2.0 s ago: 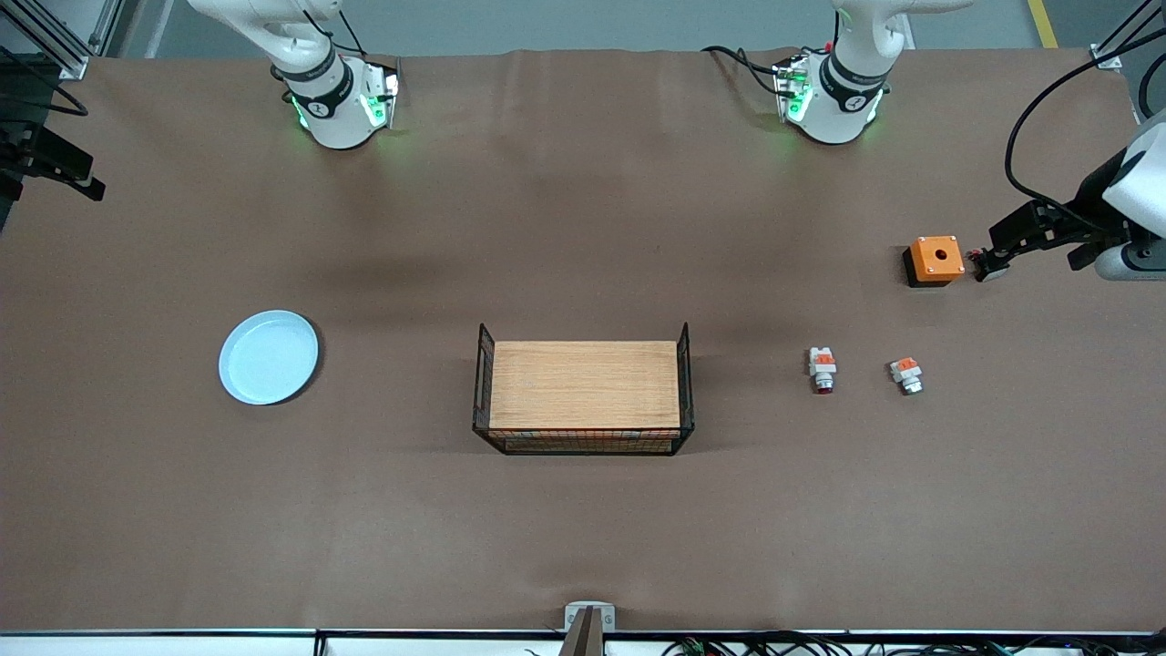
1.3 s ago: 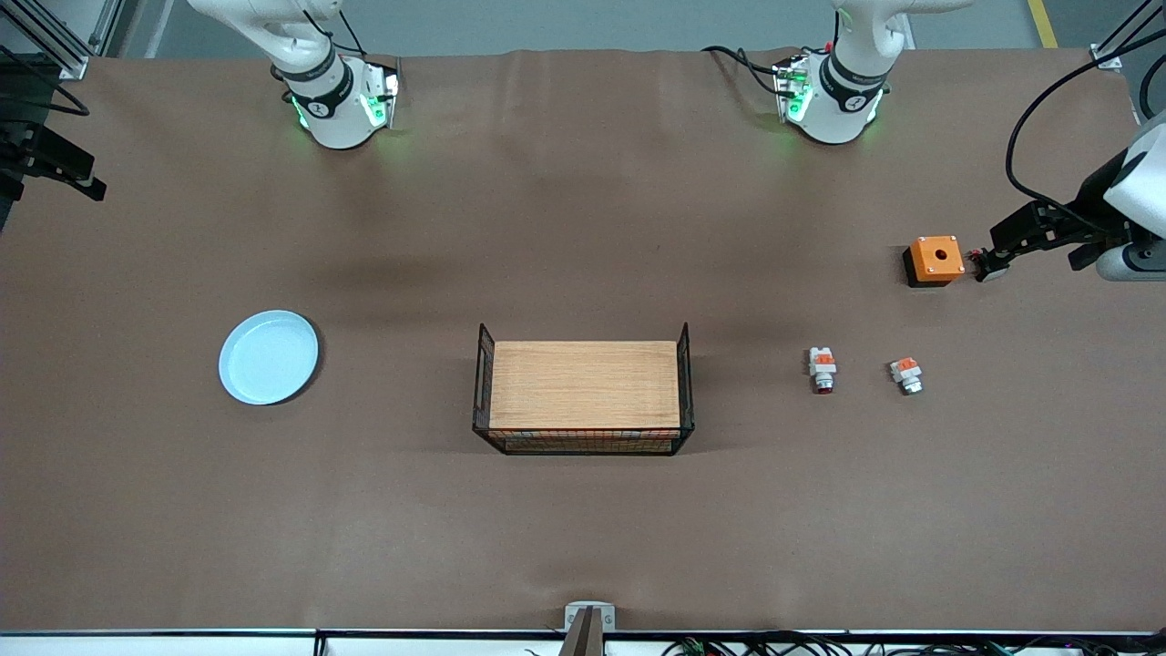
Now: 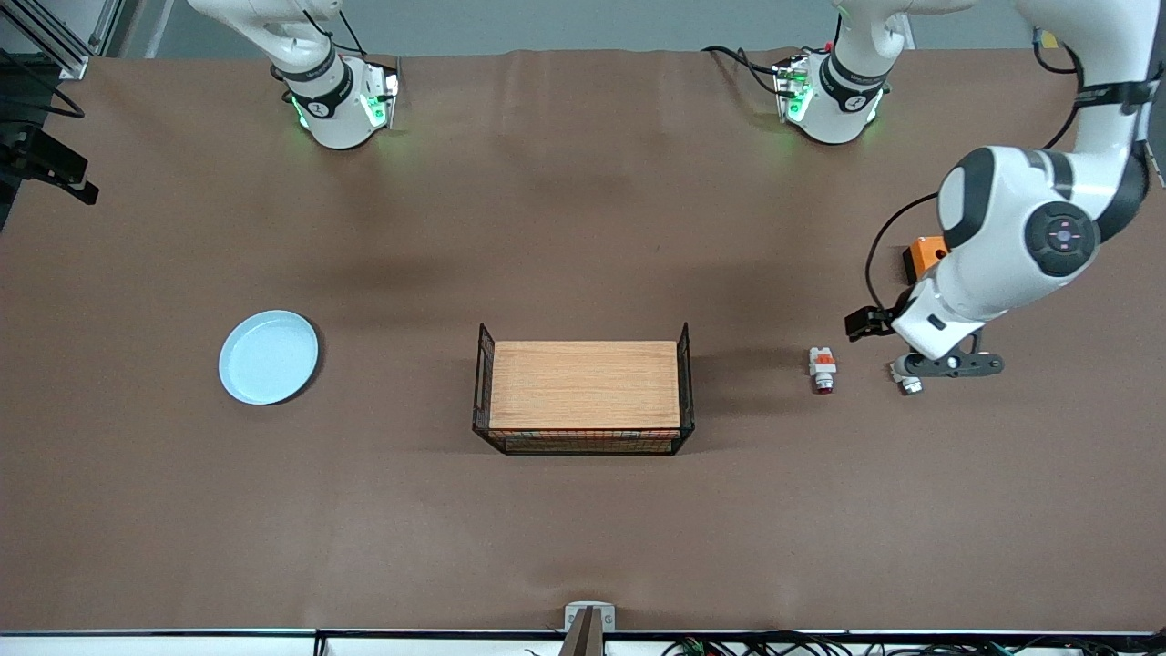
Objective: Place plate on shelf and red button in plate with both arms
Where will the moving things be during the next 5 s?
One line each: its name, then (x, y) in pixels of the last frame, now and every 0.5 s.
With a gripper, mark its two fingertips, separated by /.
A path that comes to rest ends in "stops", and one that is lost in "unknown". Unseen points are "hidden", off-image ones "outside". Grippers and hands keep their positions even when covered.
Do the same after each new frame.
red push button: (822, 370) (822, 370) (822, 370) (822, 370) (822, 370) (829, 378) (854, 382) (883, 376) (900, 362) stops
robot's left gripper: (854, 336)/(909, 336) (819, 347)/(868, 350) (805, 360)/(850, 362) (801, 367)/(844, 369) (809, 370)/(831, 371) (813, 374)/(833, 375) (833, 384)/(855, 385) (866, 373)/(889, 373) (877, 359)/(902, 357) stops
robot's right gripper: (14, 197)/(93, 198) (34, 206)/(110, 207) (68, 259)/(134, 262) (64, 264)/(129, 268) (83, 281)/(145, 286) (124, 318)/(178, 322) (162, 341)/(211, 345) (183, 350)/(228, 354) (195, 349)/(238, 354) (208, 351)/(246, 355) (227, 354)/(235, 355)

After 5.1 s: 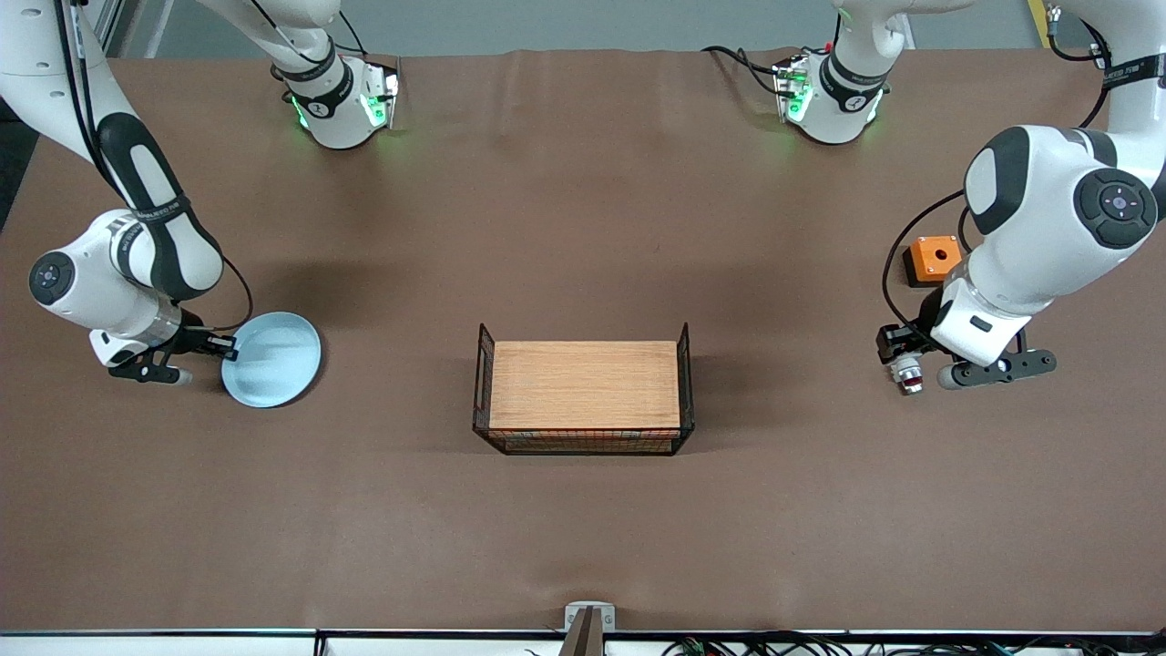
light blue plate: (271, 359) (269, 361) (242, 354) (251, 326) (356, 306) (465, 305) (523, 317) (556, 337) (574, 356) (581, 365) (584, 366)
red push button: (906, 363) (904, 363) (902, 363) (900, 363) (879, 362) (848, 350) (779, 321) (751, 318) (748, 324) (751, 331) (752, 343)
robot's left gripper: (884, 359)/(908, 355) (882, 359)/(906, 355) (880, 359)/(904, 355) (879, 360)/(904, 356) (859, 360)/(883, 355) (833, 353)/(857, 345) (758, 323)/(780, 311) (730, 324)/(751, 310) (729, 331)/(749, 315) (740, 346)/(754, 325) (740, 358)/(750, 334)
robot's right gripper: (229, 354)/(232, 355) (219, 352)/(221, 353) (191, 340)/(193, 341) (203, 285)/(205, 287) (337, 237)/(338, 239) (454, 235)/(454, 237) (527, 251)/(527, 253) (574, 279)/(574, 281) (584, 297)/(584, 299) (593, 310)/(592, 312) (595, 314)/(594, 316)

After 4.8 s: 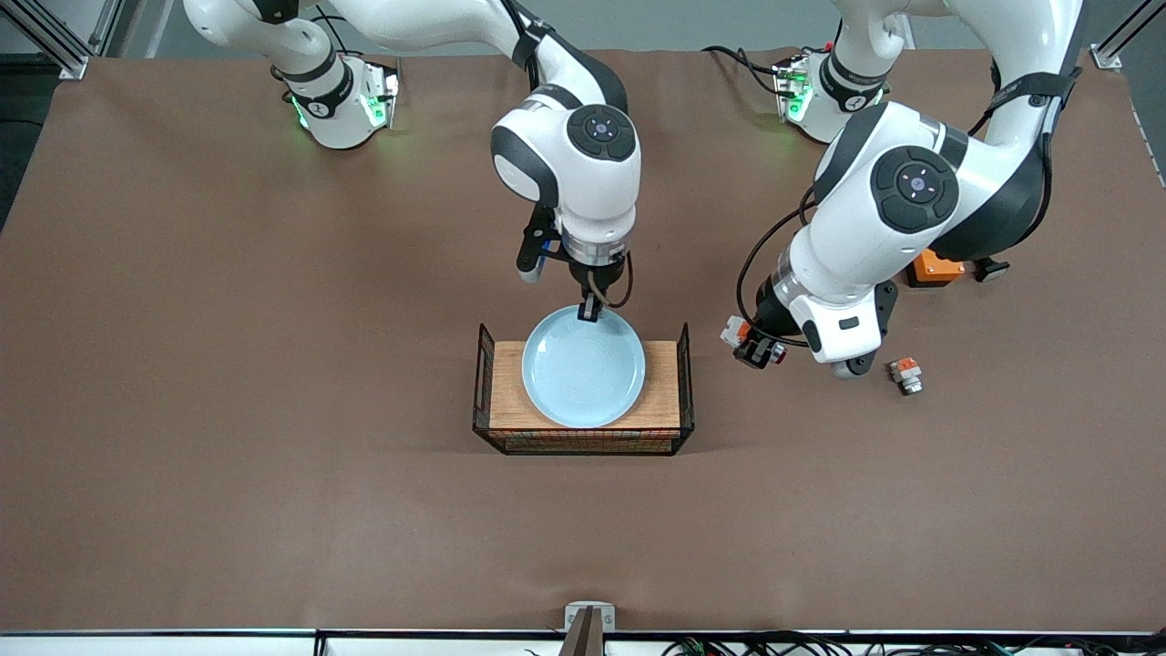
red push button: (752, 341) (751, 346) (748, 348) (735, 344) (687, 330) (642, 329) (603, 347) (589, 364) (587, 372) stops
robot's left gripper: (740, 355)/(751, 332) (739, 361)/(748, 337) (737, 362)/(746, 338) (726, 357)/(735, 333) (682, 337)/(688, 312) (635, 345)/(637, 320) (590, 364)/(590, 341) (585, 379)/(585, 357) (580, 386)/(580, 362) (582, 404)/(581, 355) (632, 434)/(622, 378)
robot's right gripper: (595, 312)/(594, 314) (596, 311)/(592, 330) (602, 295)/(591, 342) (595, 299)/(588, 348) (530, 293)/(544, 350) (399, 285)/(443, 332) (241, 297)/(303, 324) (119, 299)/(186, 308) (93, 296)/(164, 304) (82, 295)/(153, 303) (70, 292)/(142, 301)

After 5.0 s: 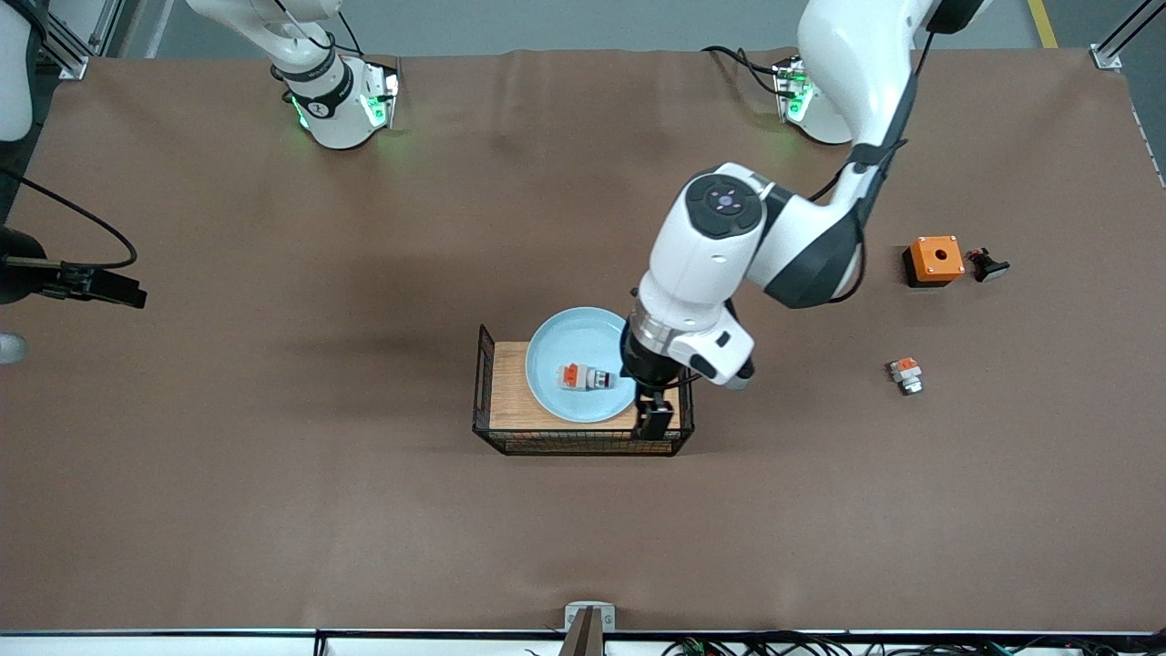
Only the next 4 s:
robot's left gripper: (636, 434)/(625, 378) (690, 425)/(694, 366) (733, 403)/(768, 360) (790, 373)/(841, 350) (862, 348)/(920, 335) (946, 311)/(1009, 303) (971, 284)/(1039, 278) (975, 271)/(1047, 267) (974, 281)/(1049, 278)
robot's right gripper: (69, 291)/(141, 300) (47, 251)/(123, 260) (27, 210)/(107, 218) (43, 207)/(120, 214) (46, 194)/(123, 201) (45, 199)/(122, 206) (35, 206)/(111, 210) (27, 209)/(104, 210) (29, 202)/(106, 203)

